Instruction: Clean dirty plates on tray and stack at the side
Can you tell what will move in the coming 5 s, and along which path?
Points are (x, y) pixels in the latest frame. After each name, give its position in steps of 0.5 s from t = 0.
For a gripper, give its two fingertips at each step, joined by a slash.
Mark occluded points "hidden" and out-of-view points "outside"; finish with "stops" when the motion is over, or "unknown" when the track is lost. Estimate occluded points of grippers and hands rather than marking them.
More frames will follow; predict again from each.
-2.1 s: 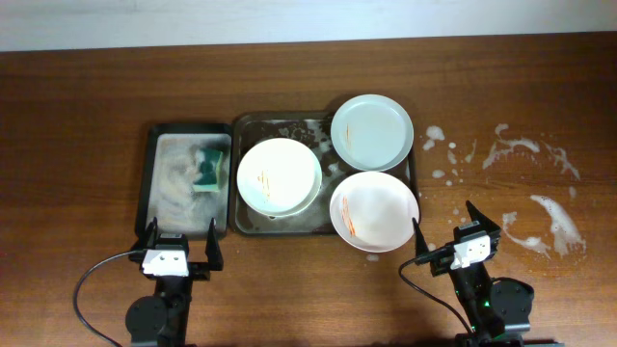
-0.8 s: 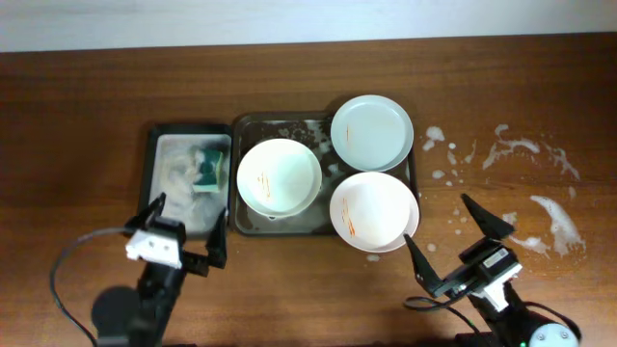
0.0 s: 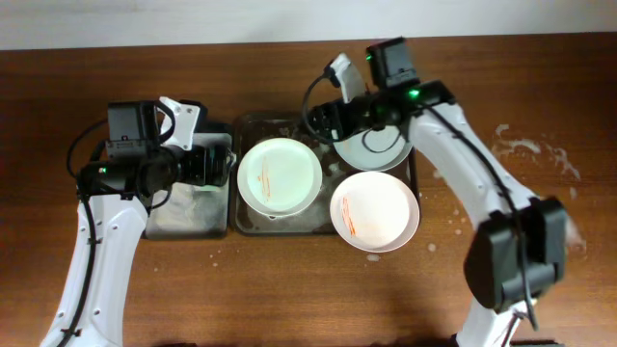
green and yellow sponge: (208, 170) (208, 170) (208, 170) (213, 165) (223, 156) (236, 153) (264, 173) (275, 163) (273, 152) (253, 166) (281, 174)
cream plate: (279, 177) (279, 177) (279, 177) (279, 177) (279, 177) (279, 177) (279, 174) (281, 171) (280, 169) (276, 173) (288, 165)
robot's left gripper: (188, 154)/(232, 162) (196, 155)/(210, 154) (207, 161)/(210, 161) (202, 145)/(202, 145) (208, 142)/(208, 142) (247, 145)/(247, 145) (270, 173)/(270, 173) (264, 180)/(264, 180) (274, 138)/(274, 138) (256, 148)/(256, 148) (295, 180)/(295, 180)
robot's right gripper: (301, 130)/(328, 120) (304, 145)/(343, 140) (306, 147)/(346, 142) (315, 152)/(339, 149) (311, 176)/(319, 175) (318, 177)/(318, 177) (318, 176)/(318, 176) (319, 175)/(319, 175) (319, 172)/(319, 172) (322, 170)/(323, 170) (327, 165)/(327, 165)

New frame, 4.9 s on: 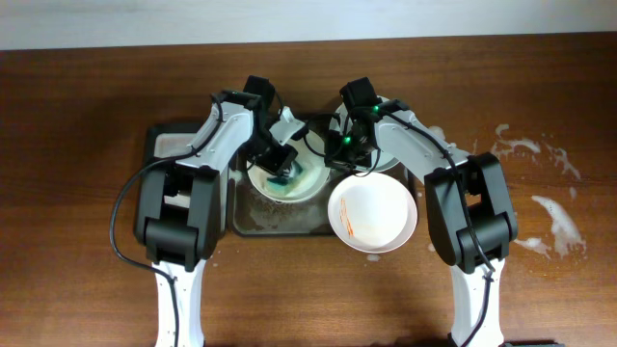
green and yellow sponge: (283, 176) (272, 167) (265, 171) (270, 162) (268, 170) (271, 135) (250, 133) stops
cream plate: (288, 166) (286, 164) (283, 167) (283, 165) (287, 169) (298, 163) (331, 130) (314, 125) (327, 114) (329, 112) (323, 114)
robot's left gripper: (292, 172)/(292, 172) (266, 148)/(266, 148) (281, 162)/(281, 162) (269, 158)/(269, 158) (264, 164)/(264, 164) (275, 131)/(275, 131) (253, 127)/(253, 127) (254, 124)/(254, 124) stops
robot's right gripper: (326, 165)/(327, 165) (325, 165)/(325, 165) (323, 167)/(324, 167) (322, 168)/(322, 168) (318, 173)/(318, 173) (338, 158)/(339, 158) (365, 139)/(365, 139) (341, 131)/(342, 131) (345, 108)/(345, 108) stops

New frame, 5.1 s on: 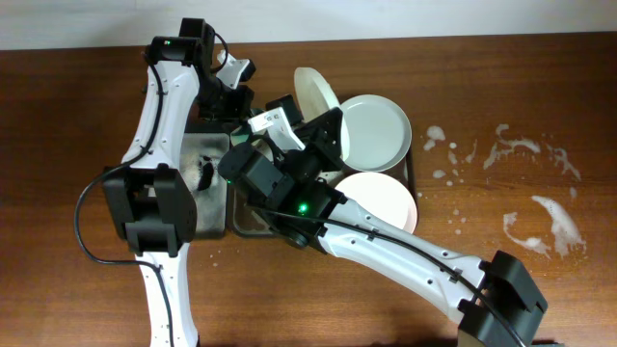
cream plate: (322, 115) (316, 129) (330, 141) (390, 143) (477, 154) (540, 176) stops
pale pink plate: (372, 212) (372, 212) (372, 212) (372, 212) (372, 212) (372, 212) (372, 212) (345, 206) (300, 195) (305, 188) (298, 183)
robot's right gripper: (338, 111)/(338, 111) (327, 126)/(327, 126) (358, 133)/(359, 133) (398, 139)/(399, 139) (558, 171)/(558, 171) (568, 187)/(585, 216) (407, 205)/(423, 211) (402, 218)/(402, 218) (333, 196)/(347, 200) (328, 187)/(350, 192) (339, 192)/(339, 192)

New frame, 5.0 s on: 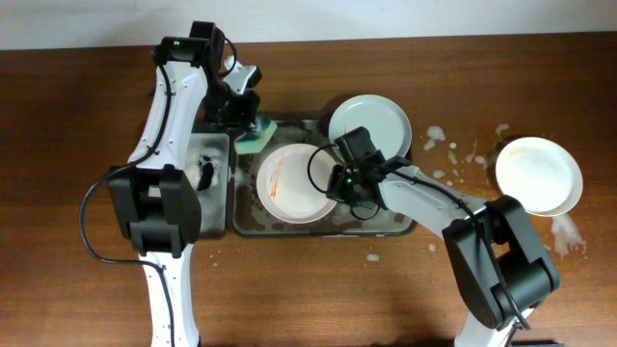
green and yellow sponge: (255, 136) (281, 166) (269, 191) (264, 166) (279, 186) (284, 180) (279, 178) (276, 168) (288, 155) (300, 141) (300, 167)
robot's left gripper: (259, 128)/(259, 128) (289, 158)/(289, 158) (274, 191)/(274, 191) (270, 155)/(270, 155) (278, 179)/(278, 179) (286, 171)/(286, 171) (278, 176)/(278, 176) (276, 146)/(276, 146) (290, 180)/(290, 180) (254, 162)/(254, 162) (299, 175)/(299, 175)

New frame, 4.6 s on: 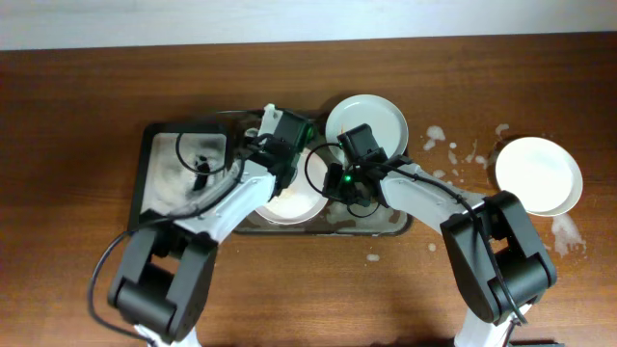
green and yellow sponge: (304, 138) (299, 177) (279, 168) (262, 152) (267, 176) (270, 147) (255, 154) stops
pale pink plate: (290, 185) (291, 185) (290, 185) (289, 185) (289, 185) (288, 184) (352, 169) (378, 157) (419, 150) (544, 162) (539, 174)
robot's left gripper: (253, 146)/(253, 146) (305, 178)/(305, 178) (272, 169)/(272, 169) (266, 144)/(266, 144) (271, 168)/(271, 168) (250, 141)/(250, 141) (249, 150)/(249, 150) (252, 145)/(252, 145) stops
robot's right gripper: (329, 191)/(329, 191) (329, 191)/(329, 191) (329, 192)/(330, 192) (329, 192)/(329, 192) (330, 191)/(330, 192) (330, 191)/(330, 191) (378, 170)/(379, 170) (416, 153)/(416, 153) (441, 162)/(441, 162) (593, 198)/(594, 198) (501, 129)/(524, 147)

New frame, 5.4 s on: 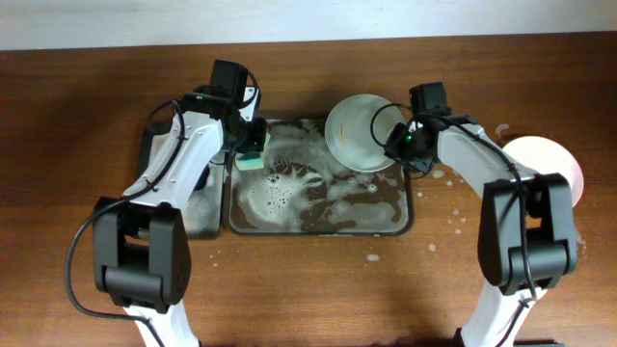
green and yellow sponge: (252, 152) (252, 150) (253, 149) (275, 159) (312, 130) hidden hidden hidden hidden (292, 172) (284, 160)
pale blue plate: (365, 133) (334, 155) (323, 159) (309, 164) (300, 169) (298, 167) (298, 165) (297, 163) (297, 170) stops
robot's left gripper: (253, 141)/(253, 141) (253, 140)/(253, 140) (253, 139)/(253, 139) (295, 143)/(295, 143) (269, 144)/(269, 144) (293, 160)/(293, 160) (286, 160)/(286, 160) (266, 147)/(266, 147) (292, 153)/(292, 153) (290, 157)/(290, 157) (267, 132)/(267, 132)
robot's right gripper: (388, 151)/(399, 158) (350, 170)/(374, 179) (360, 155)/(361, 155) (340, 180)/(340, 180) stops

